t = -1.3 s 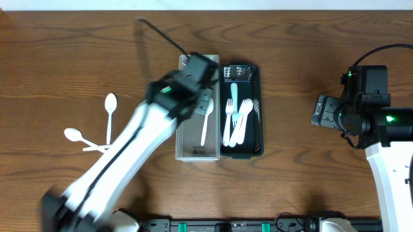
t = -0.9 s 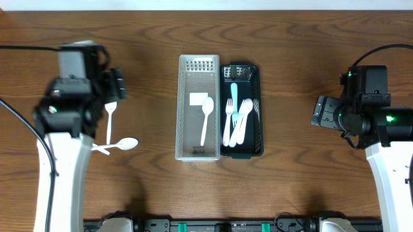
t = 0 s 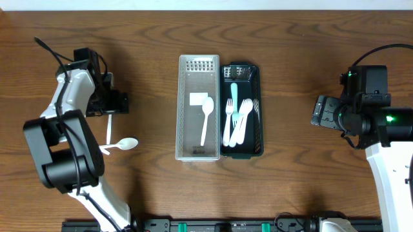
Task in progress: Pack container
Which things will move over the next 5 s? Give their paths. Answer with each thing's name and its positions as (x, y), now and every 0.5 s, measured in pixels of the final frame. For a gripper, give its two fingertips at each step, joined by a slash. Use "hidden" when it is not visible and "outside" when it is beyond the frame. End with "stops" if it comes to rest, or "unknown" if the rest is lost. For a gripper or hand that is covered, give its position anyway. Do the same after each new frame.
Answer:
white plastic spoon: (110, 119) (112, 119) (113, 119) (116, 117) (126, 108) (136, 99) (174, 95) (185, 105) (197, 116) (198, 119) (196, 121)
robot's left gripper: (96, 115)/(125, 112) (103, 116)/(130, 115) (105, 116)/(130, 115) (112, 116)/(123, 116) (116, 116)/(119, 116) (120, 115)/(120, 115) (182, 91)/(182, 91) (204, 112)/(204, 113) (200, 112)/(202, 112) (188, 105)/(210, 111) (97, 113)/(121, 83)

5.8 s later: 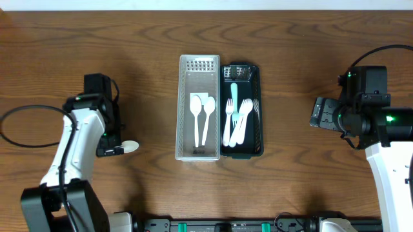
white plastic spoon: (112, 148) (112, 148) (113, 147) (115, 144) (117, 141) (119, 140) (127, 120) (151, 108) (192, 112) (198, 124) (198, 124)
robot's left gripper: (113, 151)/(111, 121) (117, 152)/(117, 124) (121, 152)/(122, 128) (121, 150)/(123, 132) (122, 143)/(123, 138) (123, 141)/(123, 139) (125, 138)/(125, 137) (161, 97)/(162, 97) (192, 111)/(193, 111) (185, 116)/(205, 121) (79, 109)/(110, 89)

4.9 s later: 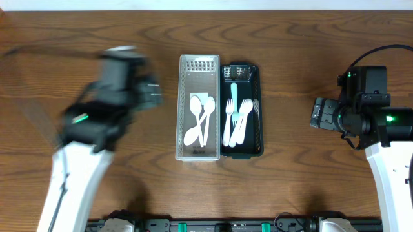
white plastic spoon: hidden (86, 141) (86, 141) (86, 141) (87, 141) (89, 142) (90, 143) (99, 130) hidden (200, 119) (199, 120)
robot's left gripper: (112, 93)/(143, 84) (50, 157)/(65, 123) (70, 159)/(82, 130) (74, 158)/(86, 131) (78, 152)/(88, 134) (84, 146)/(88, 139) (86, 143)/(87, 142) (107, 113)/(108, 112) (184, 109)/(185, 109) (195, 112)/(203, 113) (165, 85)/(198, 91)
robot's right gripper: (315, 112)/(347, 118) (315, 112)/(347, 119) (315, 114)/(347, 120) (315, 114)/(347, 121) (315, 114)/(347, 121) (315, 114)/(347, 121) (315, 114)/(347, 121) (315, 110)/(348, 116) (315, 110)/(348, 116) (315, 110)/(347, 117) (312, 89)/(345, 95)

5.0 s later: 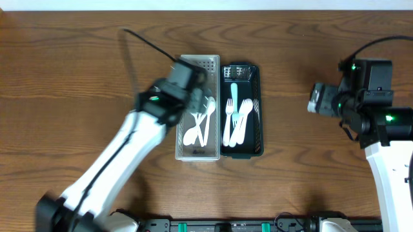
robot's left gripper: (165, 85)/(198, 91) (87, 44)/(124, 40) (85, 63)/(120, 59) (85, 87)/(123, 83) (88, 134)/(129, 131) (97, 151)/(134, 149) (103, 172)/(138, 171) (103, 173)/(138, 172) (103, 173)/(138, 172) (103, 173)/(138, 172) (103, 144)/(139, 142)
robot's right gripper: (312, 89)/(345, 95) (283, 24)/(318, 25) (293, 40)/(329, 39) (308, 84)/(346, 86) (313, 131)/(352, 135) (310, 134)/(347, 137) (310, 137)/(347, 139) (304, 126)/(342, 124) (298, 130)/(335, 127) stops

